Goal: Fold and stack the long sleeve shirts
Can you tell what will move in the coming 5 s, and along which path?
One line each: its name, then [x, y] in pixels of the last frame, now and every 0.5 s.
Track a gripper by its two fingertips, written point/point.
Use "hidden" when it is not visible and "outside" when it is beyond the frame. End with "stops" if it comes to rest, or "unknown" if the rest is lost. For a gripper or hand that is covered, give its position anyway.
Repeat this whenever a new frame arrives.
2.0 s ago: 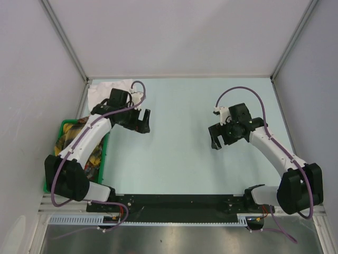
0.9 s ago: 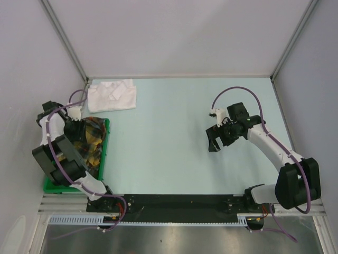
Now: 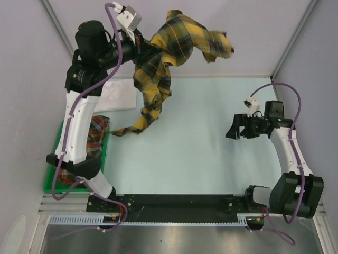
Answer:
yellow plaid shirt: [169, 59] [184, 47] [192, 113] [187, 129] [187, 132] [197, 130] [202, 138] [201, 138] [201, 125] [213, 104] [221, 116]
robot's left gripper: [160, 47]/[160, 47] [176, 12]/[176, 12] [185, 82]/[193, 97] [145, 141]/[154, 149] [153, 138]/[156, 139] [187, 116]/[187, 116] [161, 115]/[168, 121] [141, 127]/[151, 128] [132, 123]/[142, 126] [161, 122]/[169, 134] [206, 125]/[209, 139]
robot's right gripper: [226, 136]/[239, 134] [225, 132]/[238, 131] [249, 121]/[263, 121] [215, 146]/[225, 138] [204, 143]/[210, 138] [207, 122]/[212, 121] [241, 119]/[253, 117] [179, 142]/[188, 129] [178, 121]/[178, 121] [230, 82]/[230, 82] [229, 81]/[229, 81]

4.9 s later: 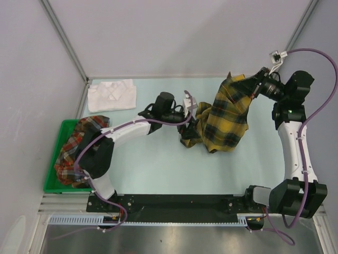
yellow plaid shirt: [222, 120] [219, 104] [217, 93] [221, 128] [220, 143] [187, 119] [194, 134] [196, 135] [196, 135] [196, 135] [200, 130]
robot's left gripper: [196, 123]/[201, 136] [204, 126]/[204, 126] [152, 87]/[152, 87] [179, 136]/[184, 145] [186, 153]/[186, 153] [142, 110]/[142, 110] [156, 116]/[156, 116] [161, 108]/[166, 119] [163, 126]/[165, 138] [159, 128]/[160, 140] [166, 110]/[166, 110]
robot's right gripper: [231, 83]/[231, 83] [232, 63]/[232, 63] [243, 42]/[243, 42] [257, 123]/[257, 123] [246, 123]/[246, 123] [207, 101]/[207, 101] [242, 134]/[242, 135] [247, 128]/[257, 121] [220, 135]/[222, 123] [217, 136]/[217, 134] [223, 119]/[223, 119]

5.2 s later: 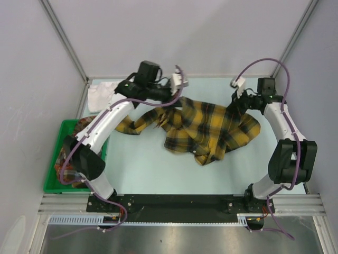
yellow plaid shirt: [202, 128] [212, 123] [214, 120] [221, 119] [218, 108] [218, 95] [199, 97] [195, 119] [198, 125] [206, 121] [217, 121]
robot's left gripper: [184, 106]/[184, 106] [212, 140]/[212, 156] [184, 139]/[188, 153] [169, 126]/[169, 126] [182, 129]/[188, 141] [184, 119]/[196, 128] [159, 103]/[159, 103] [155, 97]/[164, 104] [161, 136]/[173, 147] [163, 138]/[163, 138] [153, 117]/[154, 120]
robot's right gripper: [227, 109]/[227, 109] [245, 86]/[245, 86] [252, 75]/[252, 75] [270, 67]/[270, 67] [239, 46]/[239, 46] [234, 19]/[234, 19] [236, 22]/[236, 22] [245, 92]/[245, 92] [251, 98]/[251, 98] [264, 92]/[264, 92] [281, 85]/[281, 85]

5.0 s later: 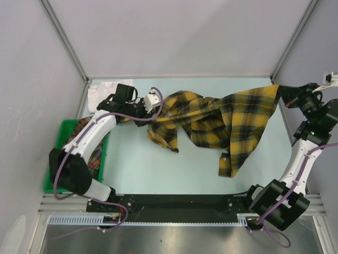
yellow plaid shirt: [218, 121] [214, 122] [216, 120] [219, 117] [219, 118] [216, 118] [218, 116] [222, 109] [209, 73] [214, 78] [203, 97]
robot's left gripper: [151, 119]/[152, 122] [136, 119]/[147, 132] [146, 128]/[157, 135] [145, 116]/[145, 116] [137, 126]/[141, 136] [146, 131]/[153, 148] [158, 129]/[161, 143] [153, 114]/[153, 114] [126, 40]/[126, 40] [93, 24]/[93, 24] [60, 14]/[60, 14]
robot's right gripper: [279, 85]/[279, 85] [265, 86]/[265, 86] [267, 81]/[267, 81] [276, 76]/[276, 76] [271, 79]/[271, 79] [263, 81]/[263, 81] [268, 72]/[268, 72] [280, 65]/[280, 65] [314, 18]/[314, 18] outside outside

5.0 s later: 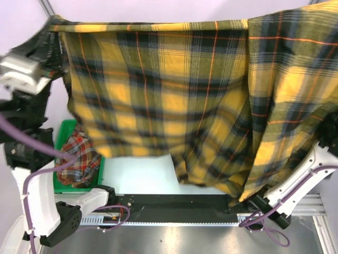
yellow plaid shirt: [203, 96] [193, 145] [194, 138] [194, 134] stops
robot's left gripper: [60, 14]/[60, 14] [137, 90]/[137, 90] [146, 84]/[146, 84] [140, 81]/[146, 87] [131, 99]/[139, 108] [134, 120]/[142, 129] [133, 119]/[141, 128] [133, 118]/[141, 126] [133, 117]/[142, 125] [159, 155]/[159, 164] [181, 178]/[175, 190]
robot's right gripper: outside [269, 72]/[269, 72] [247, 78]/[247, 78] [237, 78]/[248, 75] [255, 90]/[267, 89] [229, 138]/[238, 139] [231, 143]/[231, 143] [221, 94]/[221, 94] [217, 78]/[229, 76] [233, 128]/[238, 124] [229, 145]/[232, 142]

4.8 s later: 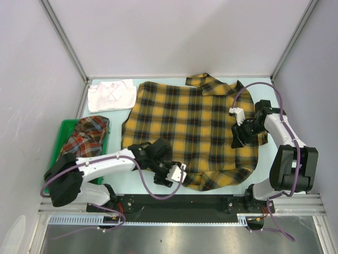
yellow plaid shirt: [194, 132] [194, 132] [193, 128] [193, 124] [192, 123] [192, 123] [192, 122] [192, 123] [192, 124] stops
robot's left gripper: [175, 176]/[171, 186] [187, 178]/[182, 188] [198, 178]/[198, 178] [194, 132]/[194, 132] [181, 125]/[186, 122] [154, 128]/[161, 130] [151, 135]/[158, 138] [147, 147]/[153, 151] [166, 142]/[169, 155] [201, 141]/[198, 165] [215, 170]/[215, 170]
robot's right gripper: [231, 147]/[235, 143] [225, 141]/[228, 138] [226, 132]/[228, 131] [232, 118]/[239, 116] [202, 154]/[207, 145] [192, 157]/[199, 151] [197, 152]/[197, 152] [204, 145]/[204, 145] [212, 151]/[212, 151] [223, 160]/[223, 160] [231, 167]/[231, 167]

